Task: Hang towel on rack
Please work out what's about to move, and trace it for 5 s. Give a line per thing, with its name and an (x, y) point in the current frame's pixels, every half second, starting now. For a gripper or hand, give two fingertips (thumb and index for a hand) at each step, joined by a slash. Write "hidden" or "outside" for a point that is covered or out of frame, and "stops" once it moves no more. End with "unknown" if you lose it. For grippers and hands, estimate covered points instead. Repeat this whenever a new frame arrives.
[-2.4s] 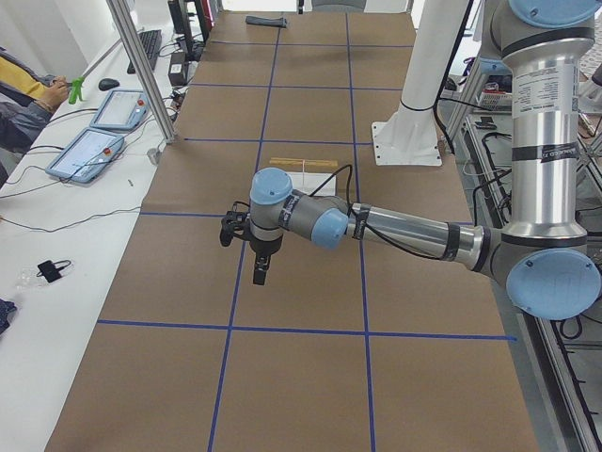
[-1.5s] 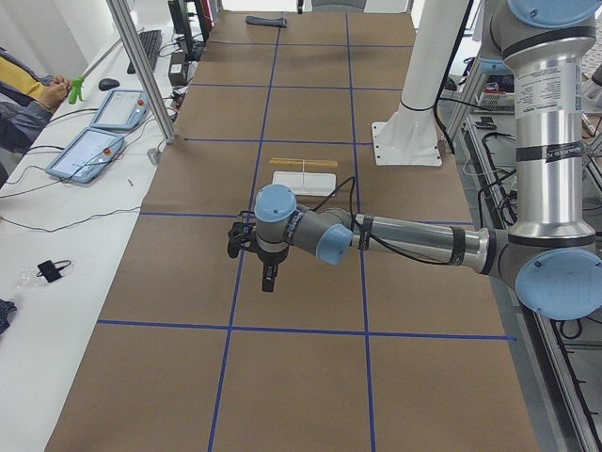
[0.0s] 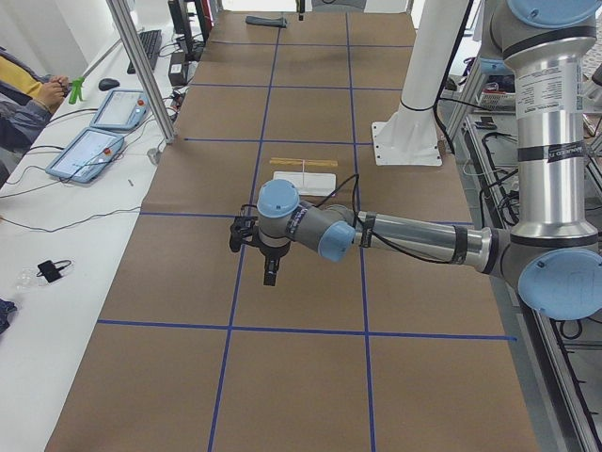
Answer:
robot's right gripper: (302, 21)/(299, 13) (294, 22)/(289, 15) (295, 20)/(289, 13) (290, 22)/(282, 17) (287, 17)/(277, 12) (288, 20)/(279, 13) (289, 23)/(280, 16) (291, 24)/(282, 17) (290, 24)/(283, 19) (287, 23)/(286, 23) (282, 23)/(282, 23)

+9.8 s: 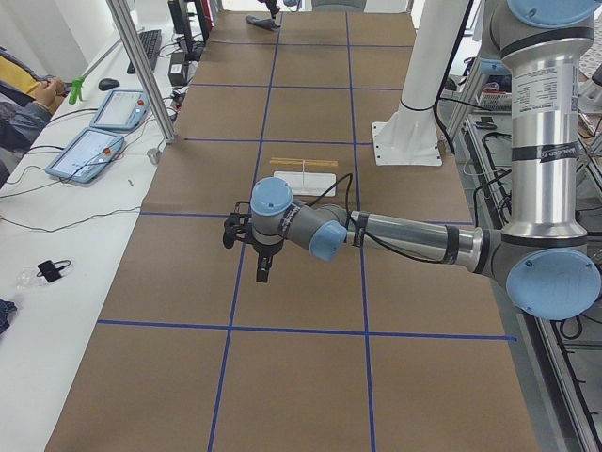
dark grey towel: (262, 23) (265, 34) (268, 46) (271, 58) (274, 67) (276, 74) hidden hidden hidden (279, 97) (279, 97)
hand on the left: (53, 85)/(58, 81) (52, 84)/(57, 81) (51, 84)/(56, 81) (50, 84)/(56, 81) (51, 84)/(57, 82) (52, 85)/(59, 82) (53, 84)/(60, 80) (55, 83)/(61, 78) (54, 82)/(60, 75) (48, 79)/(47, 70) (43, 77)/(39, 66)
robot's left gripper: (263, 277)/(269, 249) (260, 273)/(265, 244) (246, 239)/(247, 211) (245, 195)/(239, 170) (254, 170)/(241, 147) (259, 140)/(241, 121) (266, 125)/(246, 107) (275, 113)/(254, 98) (285, 107)/(264, 94) (288, 100)/(266, 89) (286, 94)/(264, 84)
robot's right gripper: (274, 19)/(274, 19) (268, 8)/(268, 8) (266, 16)/(266, 16) (272, 33)/(272, 33) (277, 44)/(277, 44) (277, 52)/(277, 52) (277, 61)/(277, 61) (279, 68)/(280, 68) (281, 73)/(281, 73) stops

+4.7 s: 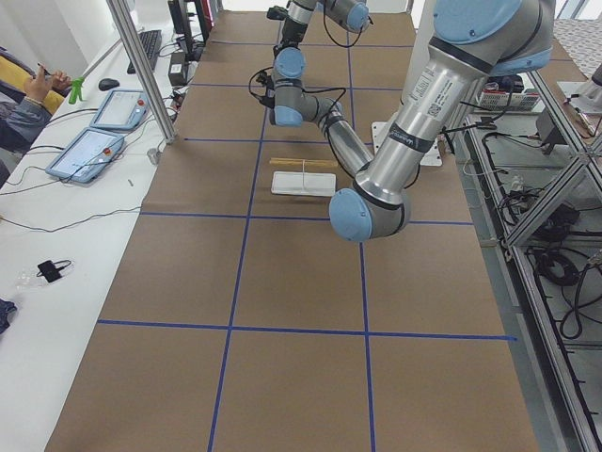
dark grey towel: (279, 97) (279, 98) (280, 98) (280, 99) (281, 100) (282, 103) (284, 107) (291, 114) (298, 126) (300, 144) (302, 157)
robot's left gripper: (287, 96)/(265, 86) (286, 94)/(264, 84) (287, 92)/(265, 83) (288, 92)/(268, 83) (286, 90)/(272, 85) (280, 87)/(279, 87) (281, 87)/(281, 87) (292, 93)/(291, 93) (307, 101)/(307, 101) (313, 124)/(313, 123) (299, 138)/(299, 138)
robot's right gripper: (279, 74)/(279, 74) (279, 73)/(279, 73) (280, 74)/(280, 74) (280, 74)/(280, 74) (280, 74)/(281, 74) (281, 74)/(281, 74) (278, 73)/(283, 73) (286, 61)/(295, 59) (285, 59)/(291, 53) (280, 50)/(285, 42) (278, 48)/(283, 40)

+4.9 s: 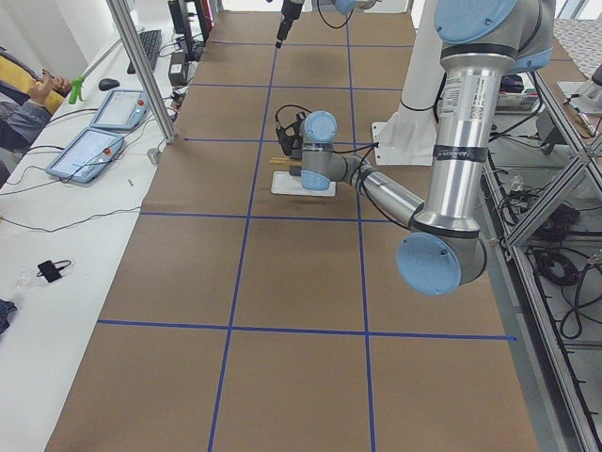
dark grey towel: (302, 157) hidden hidden hidden hidden (299, 171) stops
hand on the left: (44, 80)/(45, 71) (46, 81)/(50, 73) (47, 81)/(54, 75) (48, 82)/(56, 75) (47, 81)/(52, 73) (45, 79)/(49, 71) (41, 78)/(42, 68) (35, 75)/(35, 65) (31, 74)/(30, 63) (35, 77)/(37, 66) (37, 78)/(39, 67)
robot's left gripper: (303, 135)/(303, 134) (294, 153)/(294, 152) (296, 169)/(296, 168) (295, 175)/(295, 174) (295, 187)/(287, 165) (268, 205)/(262, 177) (240, 266)/(244, 236) (238, 290)/(247, 262) (248, 274)/(254, 246) (254, 245)/(262, 218) (262, 248)/(275, 224)
robot's right gripper: (278, 48)/(283, 40) (276, 46)/(281, 37) (276, 42)/(281, 33) (276, 39)/(280, 30) (276, 37)/(280, 28) (278, 28)/(281, 18) (286, 21)/(287, 11) (292, 17)/(291, 8) (293, 22)/(291, 13) (293, 23)/(290, 15) (291, 17)/(289, 10)

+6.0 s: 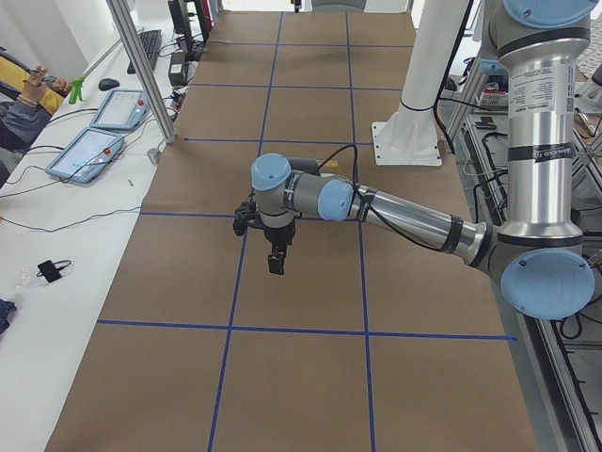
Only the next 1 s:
hand on the left: (40, 79)/(44, 69) (45, 81)/(49, 74) (49, 82)/(54, 79)

